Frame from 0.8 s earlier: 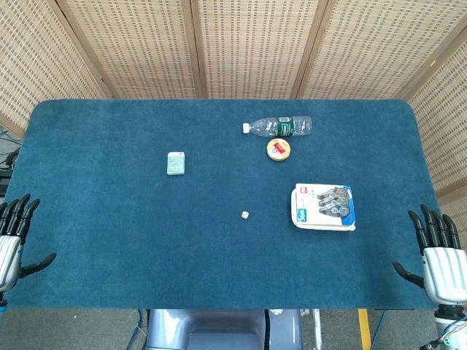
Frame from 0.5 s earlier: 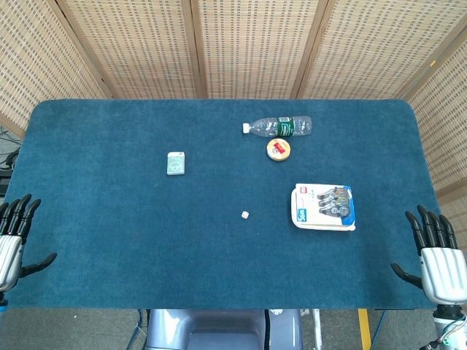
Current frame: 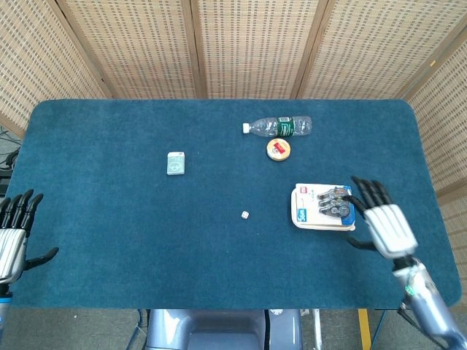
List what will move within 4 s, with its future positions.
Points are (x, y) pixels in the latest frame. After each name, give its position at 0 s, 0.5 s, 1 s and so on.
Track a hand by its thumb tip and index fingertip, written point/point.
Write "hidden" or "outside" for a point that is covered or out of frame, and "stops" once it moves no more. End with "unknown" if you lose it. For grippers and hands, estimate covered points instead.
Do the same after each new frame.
small white die: (245, 215) (245, 215) (245, 215) (245, 215) (245, 215) (244, 215) (239, 212) (236, 206) (238, 201)
left robot hand: (58, 249)/(42, 195) (59, 245)/(43, 191) (59, 244)/(43, 190) (57, 243)/(40, 189) (55, 242)/(38, 187) (54, 241)/(37, 187) (55, 241)/(38, 187) stops
right robot hand: (348, 239)/(344, 198) (304, 224)/(297, 194) (272, 219)/(267, 197) (253, 220)/(250, 204) (246, 221)/(243, 207) (246, 221)/(243, 209) (240, 217)/(238, 208) (241, 207)/(233, 185) (247, 198)/(234, 157)

